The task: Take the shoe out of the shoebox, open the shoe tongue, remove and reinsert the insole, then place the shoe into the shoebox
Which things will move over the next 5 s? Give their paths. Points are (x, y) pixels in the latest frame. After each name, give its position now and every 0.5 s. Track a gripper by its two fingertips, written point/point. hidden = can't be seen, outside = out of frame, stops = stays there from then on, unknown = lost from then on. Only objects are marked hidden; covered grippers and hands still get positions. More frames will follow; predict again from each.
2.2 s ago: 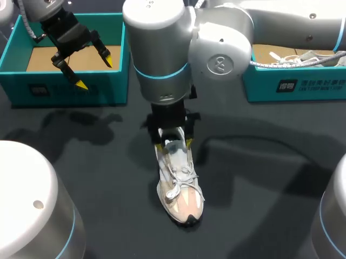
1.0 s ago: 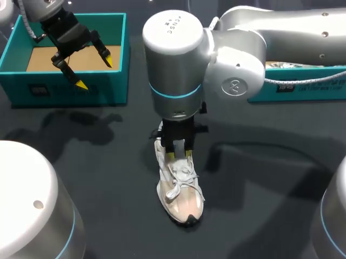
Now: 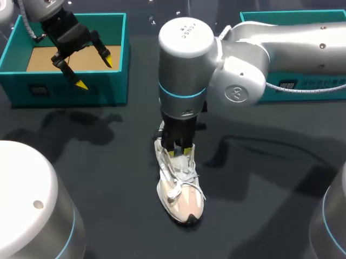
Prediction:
robot's right gripper: (172, 155)/(181, 153) (170, 144)/(187, 133) (174, 136)/(189, 111) (180, 137)/(182, 110) (178, 133)/(176, 106) (172, 132)/(167, 107) (171, 134)/(166, 112) (171, 135)/(167, 118) (169, 139)/(166, 123) (169, 139)/(166, 127) (168, 140)/(166, 129)

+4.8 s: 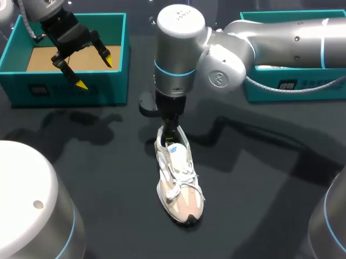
white and pink sneaker: (179, 173) (178, 175) (179, 168) (201, 144) (205, 134) (224, 97) (245, 65) (257, 51) (306, 31) (330, 23) (335, 23)
robot's right gripper: (168, 140)/(166, 128) (166, 138)/(165, 133) (170, 130)/(170, 126) (192, 101)/(191, 96) (197, 90)/(196, 85) (223, 53)/(223, 48) (251, 24)/(251, 19) (254, 19)/(254, 14) outside outside outside

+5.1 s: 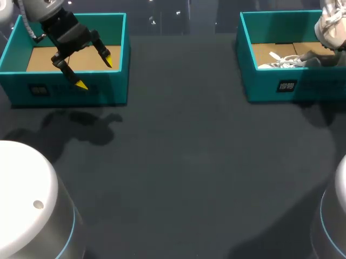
white and pink sneaker: (332, 24) (321, 26) (317, 24) (308, 15) (302, 12) (301, 13) (301, 17) (300, 21) (299, 24) (298, 26) (296, 27)
robot's right gripper: outside outside outside outside outside outside outside (344, 15)/outside (342, 18)/outside (340, 20)/(345, 19) (337, 22)/(342, 20)

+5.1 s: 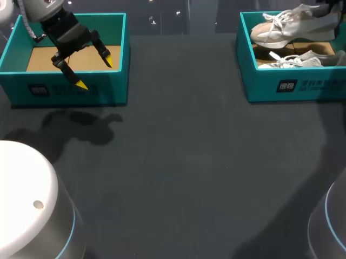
white and pink sneaker: (296, 28) (294, 31) (293, 34) (292, 37) (292, 41) (291, 43) stops
robot's right gripper: (335, 22)/(341, 21) (333, 26)/(338, 25) (331, 30)/(336, 29) (328, 35)/(333, 34) (326, 39)/(331, 39) (324, 41)/(328, 40) (323, 45)/(328, 44) (322, 44)/(327, 44) (319, 45)/(329, 43) (315, 39)/(333, 36) (310, 27)/(335, 23)

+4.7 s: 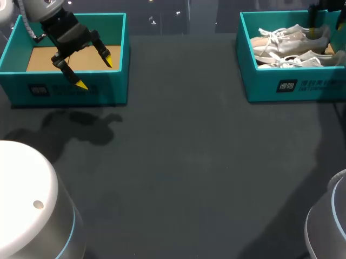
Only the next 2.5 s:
robot's left gripper: (108, 69)/(87, 88) (109, 69)/(87, 88) (106, 58)/(89, 80) (88, 46)/(83, 69) (72, 43)/(81, 63) (59, 46)/(79, 58)
robot's right gripper: (312, 34)/(335, 30) (310, 21)/(335, 18) (306, 15)/(333, 12) (300, 20)/(328, 17) (299, 20)/(327, 17) (298, 23)/(327, 21)

